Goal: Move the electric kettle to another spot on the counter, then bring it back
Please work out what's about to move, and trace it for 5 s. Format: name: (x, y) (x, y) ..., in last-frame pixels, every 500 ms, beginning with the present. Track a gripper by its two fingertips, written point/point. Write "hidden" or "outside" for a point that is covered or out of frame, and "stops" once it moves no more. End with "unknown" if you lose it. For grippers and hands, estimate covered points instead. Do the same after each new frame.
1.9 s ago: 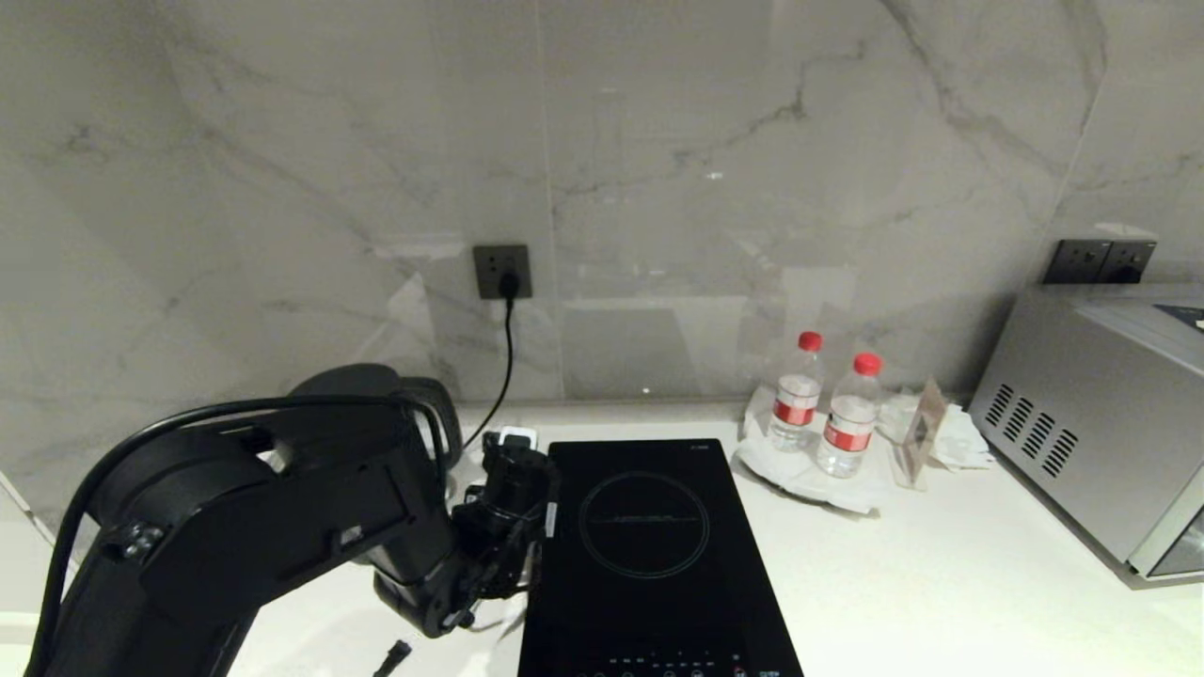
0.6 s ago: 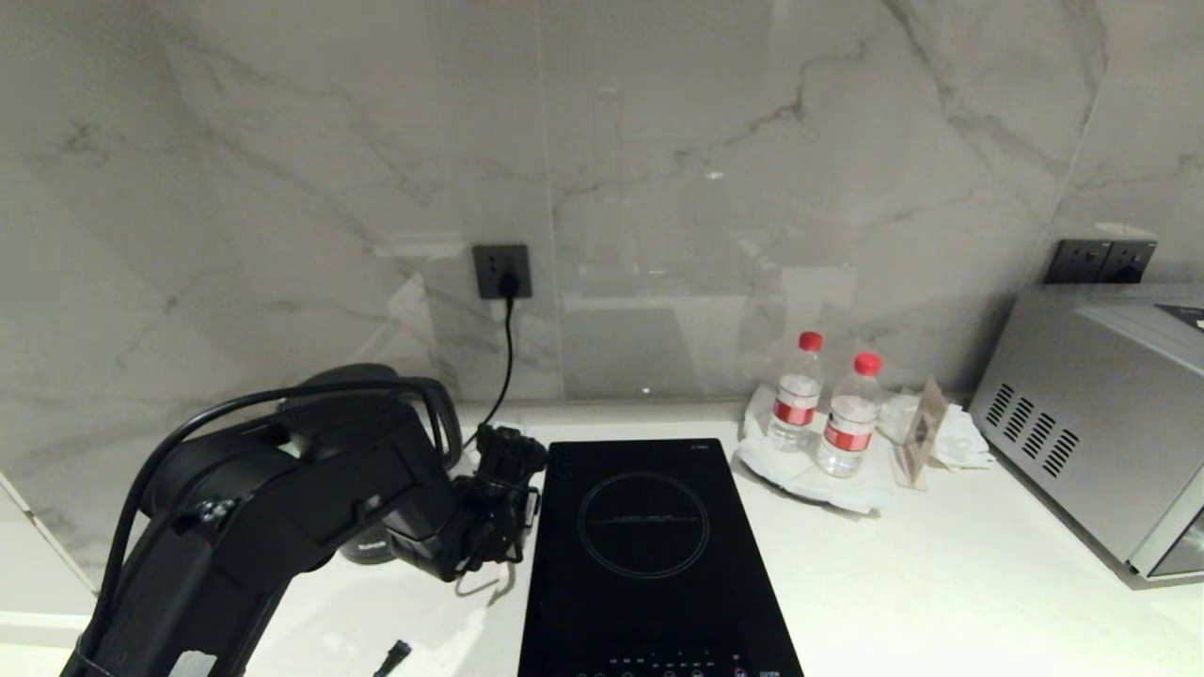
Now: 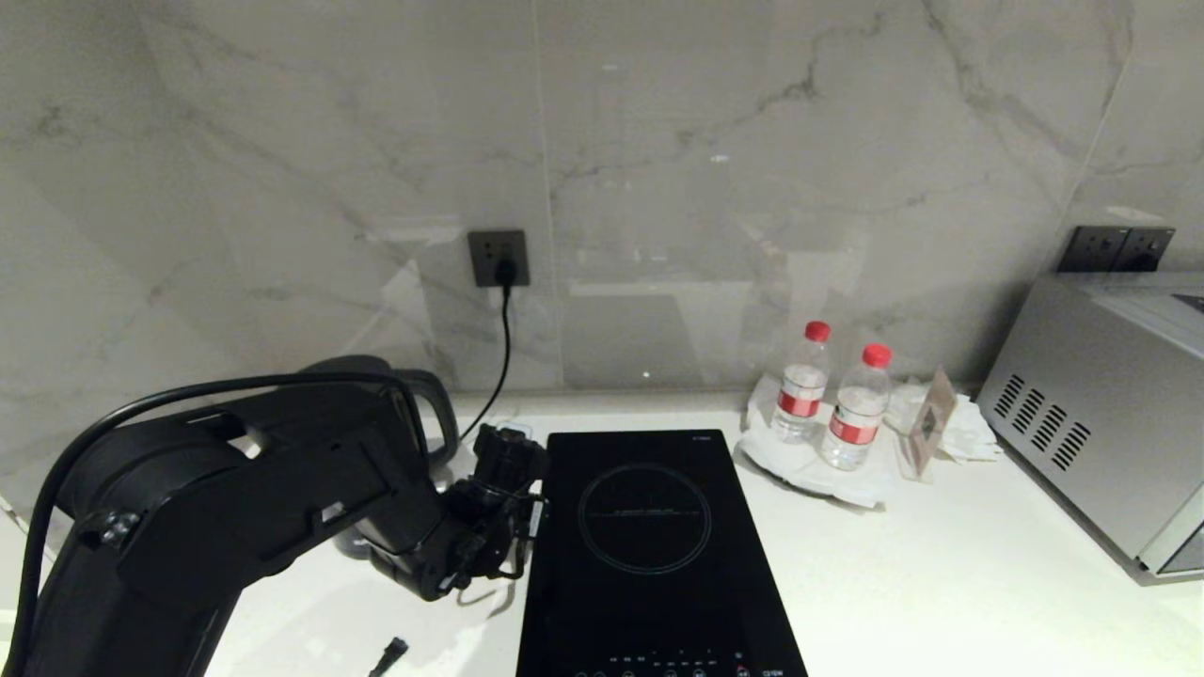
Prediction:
black electric kettle: (371, 459) (361, 451) (352, 443) (344, 436) stops
robot's left gripper: (475, 476)/(544, 488) (479, 475)/(551, 487) (468, 457)/(542, 464) (449, 454)/(522, 458) (446, 449)/(520, 452) (439, 453)/(512, 455) (440, 456)/(512, 458) (449, 465)/(523, 469) (454, 485)/(529, 489) (455, 488)/(531, 491) (448, 478)/(522, 479)

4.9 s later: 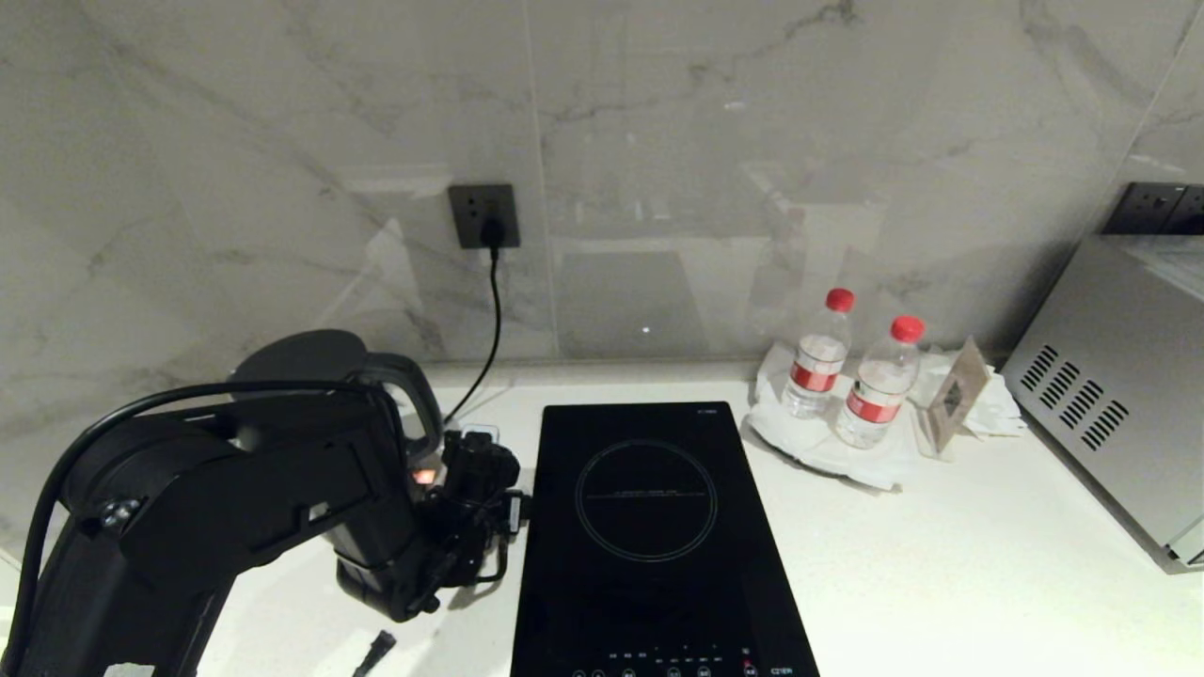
robot's left gripper: (450, 479)/(524, 481) (445, 470)/(518, 470) (445, 470)/(519, 471) (445, 485)/(524, 487) (436, 453)/(522, 453) (426, 422)/(513, 418) (414, 395)/(499, 386) (425, 376)/(508, 365) (429, 371)/(509, 360) (421, 373)/(499, 361) (424, 370)/(490, 360)

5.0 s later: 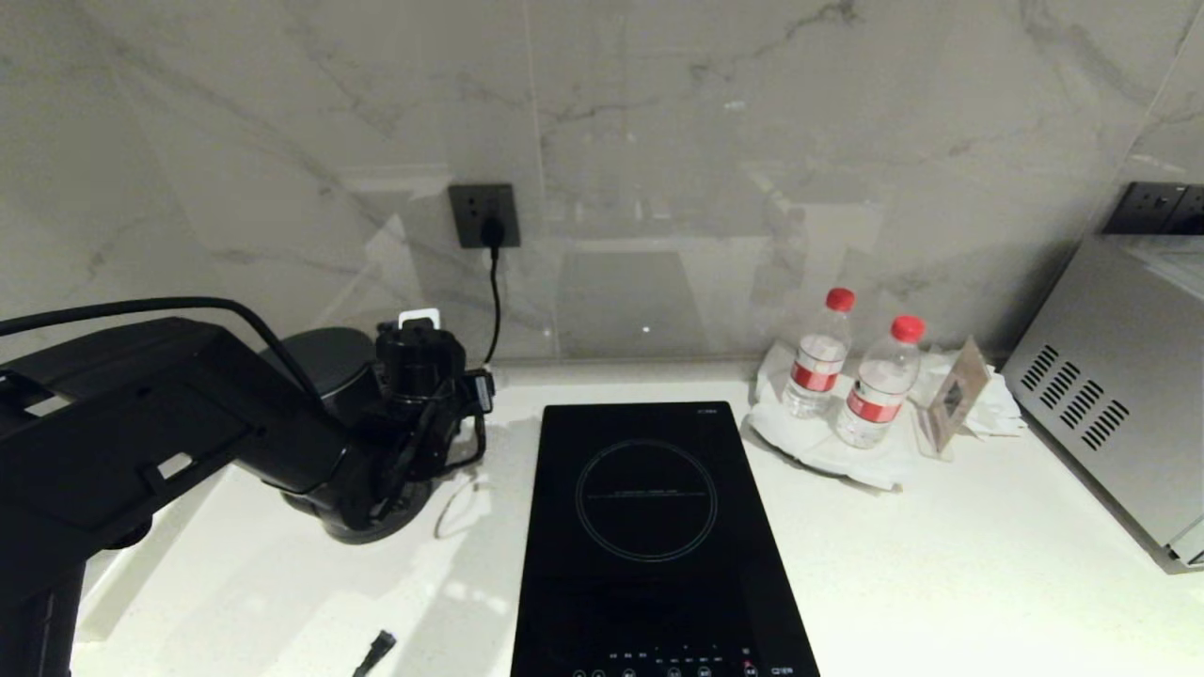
black electric kettle: (348, 433) (348, 429) (348, 425) (341, 407) (324, 391) (299, 405) (275, 418) (256, 432) (258, 449) (258, 468) (225, 528)
robot's left gripper: (424, 370)/(490, 360) (444, 368)/(461, 365) (435, 359)/(452, 356) (422, 335)/(441, 331) (403, 317)/(423, 314) (392, 332)/(415, 330) (376, 341)/(401, 340) (366, 342)/(392, 341) (365, 344)/(391, 342) (369, 373)/(395, 372) (335, 420)/(363, 418)

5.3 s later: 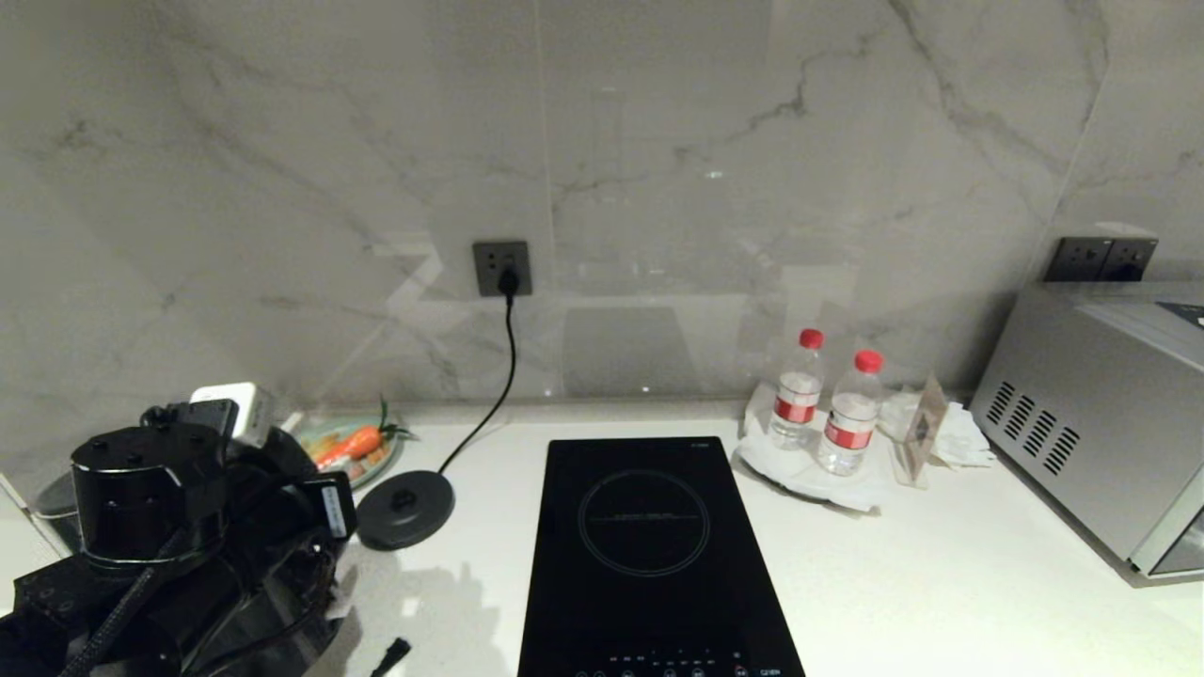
black electric kettle: (194, 579) (183, 590) (176, 595) (170, 599) (166, 602) (164, 601) (158, 591) (155, 553) (169, 529) stops
robot's left gripper: (315, 450)/(344, 447) (309, 454)/(338, 450) (291, 470)/(321, 466) (288, 469)/(319, 464) (285, 468)/(316, 463) (282, 467)/(313, 463) (273, 464)/(304, 459) (241, 431)/(269, 423) (259, 412)/(284, 405) (252, 430)/(276, 424) (255, 451)/(279, 445)

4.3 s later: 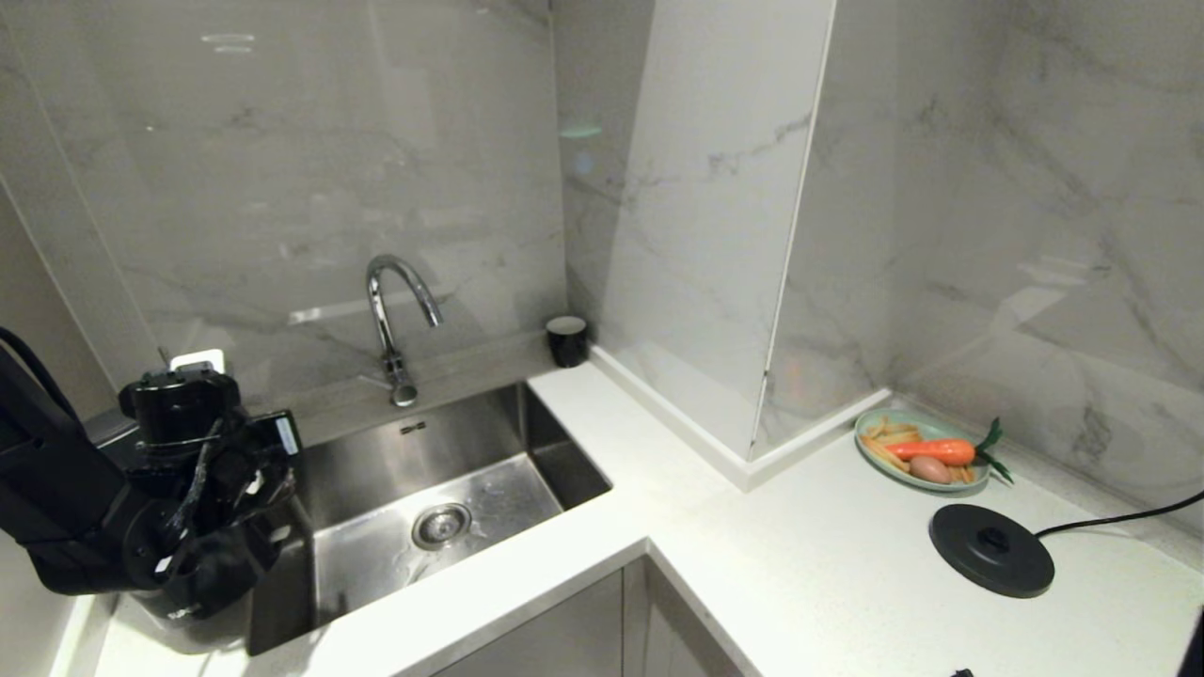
robot's left gripper: (246, 416)/(271, 410) (255, 444)/(279, 438) (261, 470)/(282, 465) (263, 467)/(284, 462) (253, 472)/(294, 462) (247, 476)/(319, 459) (241, 500)/(327, 479) (227, 529)/(323, 506) (219, 550)/(323, 526) (254, 525)/(307, 513) (255, 475)/(259, 474)

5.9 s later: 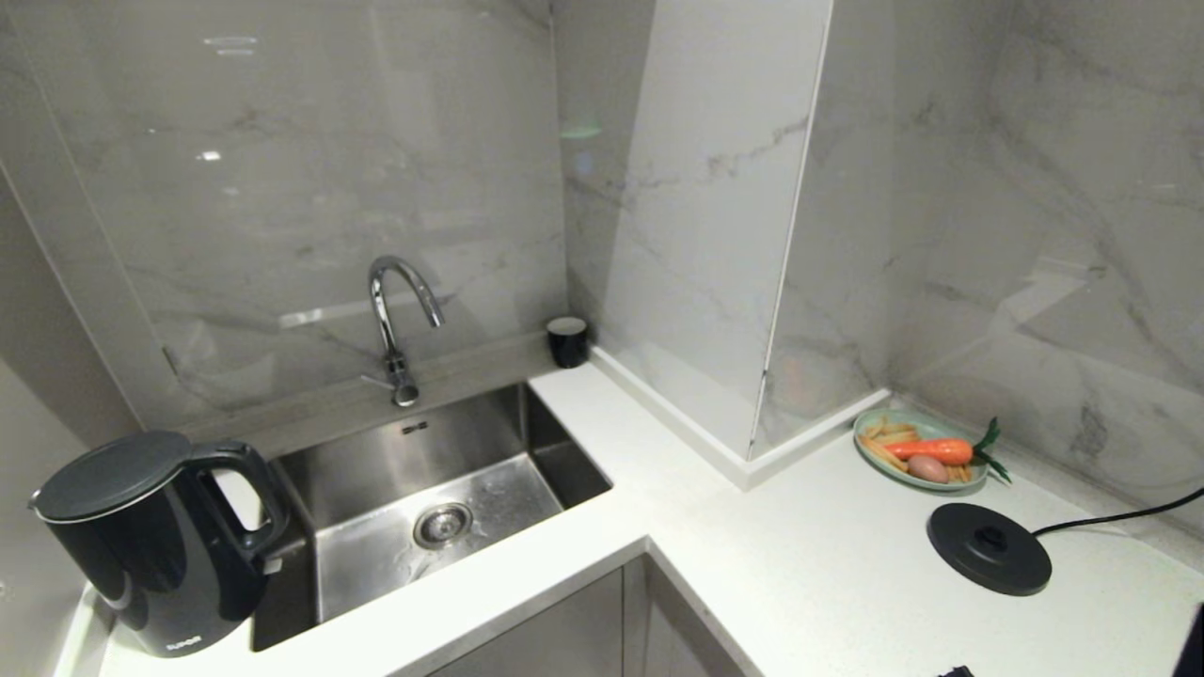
black electric kettle: (164, 543) (164, 543) (164, 543) (164, 543) (164, 543) (239, 512) (403, 463) (549, 434) (618, 427) stops

